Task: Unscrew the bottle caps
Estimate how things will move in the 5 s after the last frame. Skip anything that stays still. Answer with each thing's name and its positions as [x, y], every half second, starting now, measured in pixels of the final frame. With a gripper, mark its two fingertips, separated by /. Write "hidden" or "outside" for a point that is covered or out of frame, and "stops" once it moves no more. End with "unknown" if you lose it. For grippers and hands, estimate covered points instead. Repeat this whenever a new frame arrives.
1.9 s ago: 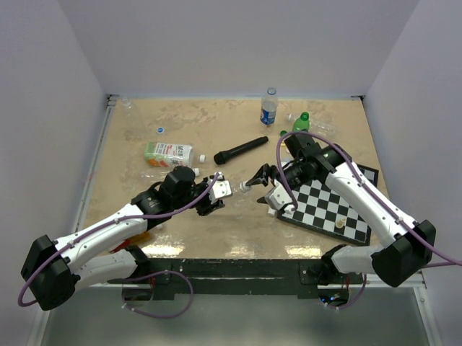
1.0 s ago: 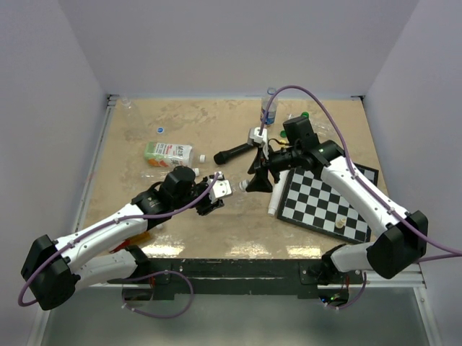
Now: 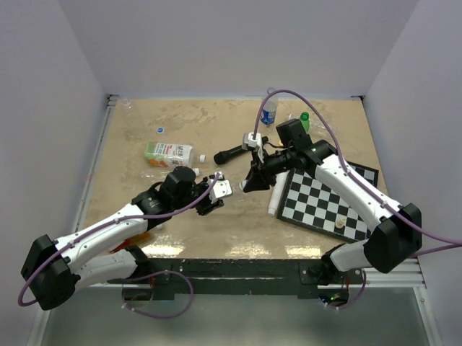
robot's right gripper: [245, 188]/[245, 183] [250, 187]/[246, 179] [252, 186]/[247, 180] [252, 186]/[248, 181] [266, 193]/[248, 171] [276, 191]/[265, 163] [266, 192]/[267, 164] [263, 191]/[266, 164] [253, 188]/[256, 170] [245, 193]/[247, 179] [243, 186]/[244, 181]

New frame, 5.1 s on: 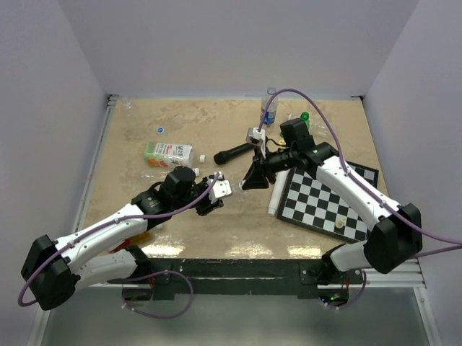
clear plastic bottle: [222, 192] [222, 192] [224, 190] [227, 188] [229, 190] [232, 192] [230, 195] [227, 194] [226, 193] stops
white bottle cap: [243, 185] [245, 186] [248, 184] [251, 183] [254, 184] [257, 188] [256, 192] [252, 189] [250, 188] stops
robot's left gripper: [220, 193]/[223, 204] [220, 194]/[223, 205] [223, 190]/[226, 202] [225, 188]/[228, 200] [228, 188]/[231, 201] [229, 193]/[232, 205] [226, 197]/[228, 209] [223, 196]/[226, 208] [222, 195]/[225, 207] stops
robot's right gripper: [243, 187]/[244, 181] [246, 190]/[244, 182] [252, 186]/[247, 180] [255, 184]/[250, 178] [260, 187]/[256, 180] [261, 191]/[257, 184] [263, 198]/[256, 186] [269, 196]/[263, 177] [264, 185]/[265, 164] [258, 184]/[262, 168] [255, 179]/[259, 171]

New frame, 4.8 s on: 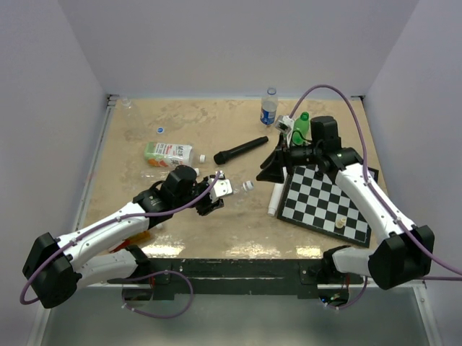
clear plastic bottle: [224, 192] [223, 192] [223, 192] [223, 192] [224, 193] [224, 190] [220, 184] [202, 164] [181, 156] [161, 148] [159, 135]
white bottle cap: [248, 185] [247, 185] [247, 185] [248, 185] [252, 185] [283, 162] [300, 147] [264, 154] hidden hidden hidden
robot's left gripper: [220, 193]/[224, 205] [220, 193]/[223, 204] [220, 193]/[223, 204] [221, 192]/[224, 204] [220, 193]/[224, 205] [220, 191]/[223, 203] [218, 187]/[222, 198] [194, 163]/[203, 172] [162, 151]/[175, 157] [155, 151]/[169, 156] [163, 147]/[176, 152]
robot's right gripper: [256, 178]/[260, 167] [251, 184]/[256, 177] [248, 187]/[250, 183] [250, 188]/[251, 182] [254, 190]/[250, 183] [276, 172]/[274, 164] [318, 152]/[323, 147] [260, 159]/[262, 153] [212, 151]/[215, 146] [208, 144]/[212, 139] [207, 146]/[213, 137]

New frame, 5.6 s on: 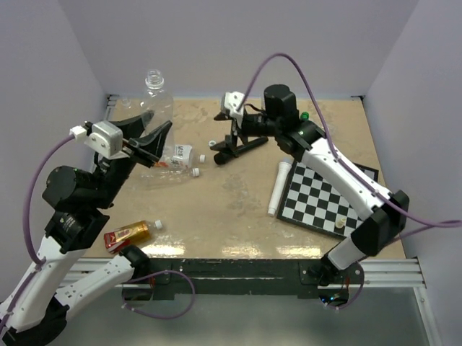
clear plastic bottle: [157, 120] [188, 132] [213, 142] [217, 138] [218, 138] [218, 140] [215, 145] [215, 148] [216, 150] [205, 147] [198, 126]
robot's left gripper: [156, 111]/[171, 119] [205, 139]/[215, 150] [212, 137]/[221, 147] [218, 135]/[226, 144] [218, 135]/[226, 145] [217, 138]/[224, 146] [196, 123]/[220, 143] [199, 123]/[221, 143] [211, 136]/[217, 142] [196, 132]/[205, 139] [189, 107]/[198, 112]
robot's right gripper: [211, 146]/[215, 119] [223, 179]/[217, 151] [221, 178]/[215, 152] [217, 173]/[212, 151] [215, 174]/[211, 153] [213, 165]/[212, 160] [212, 169]/[211, 163] [212, 171]/[212, 165] [213, 173]/[212, 167] [214, 177]/[213, 152] [228, 160]/[231, 133]

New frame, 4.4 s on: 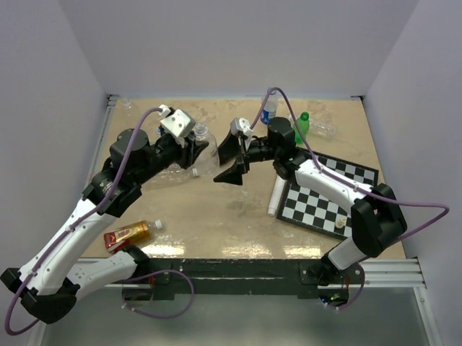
clear plastic bottle: [206, 150] [199, 128] [197, 120] stops
robot's left gripper: [199, 133]/[207, 140] [188, 112]/[198, 117] [193, 105]/[200, 109] [197, 105]/[204, 109] [198, 107]/[205, 112] [193, 108]/[208, 116] [186, 102]/[207, 113] [176, 95]/[199, 107] [156, 117]/[183, 128] [149, 154]/[175, 162] [135, 153]/[163, 158]
robot's right gripper: [214, 179]/[211, 155] [229, 159]/[231, 133] [229, 163]/[231, 136] [229, 166]/[230, 140] [229, 168]/[230, 141] [229, 168]/[230, 142] [229, 168]/[230, 142] [231, 167]/[232, 140] [238, 188]/[229, 160] [218, 221]/[202, 197] [200, 234]/[184, 212]

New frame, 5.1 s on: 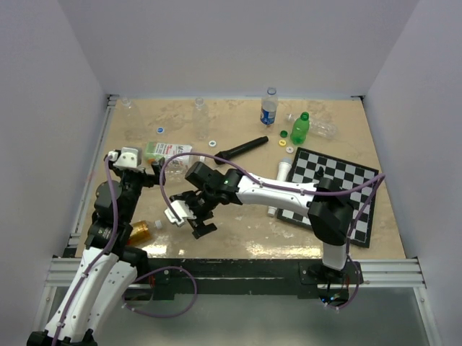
amber drink bottle with red label: [131, 234] [131, 234] [131, 234] [131, 234] [131, 234] [131, 234] [131, 234] [131, 234] [150, 225] [172, 215] [188, 208]
robot's left gripper: [134, 153]/[163, 157] [133, 153]/[162, 158] [133, 153]/[162, 158] [134, 153]/[163, 158] [134, 153]/[163, 158] [135, 153]/[164, 158] [123, 155]/[153, 156] [106, 164]/[135, 156] [102, 166]/[132, 156] [106, 164]/[135, 156] [148, 157]/[174, 163]
robot's right gripper: [196, 235]/[181, 212] [191, 234]/[178, 210] [187, 238]/[174, 215] [185, 241]/[171, 217] [184, 241]/[171, 217] [179, 240]/[166, 217] [171, 237]/[161, 213] [163, 238]/[153, 214] [160, 234]/[156, 223] [178, 232]/[175, 224] [230, 200]/[227, 193]

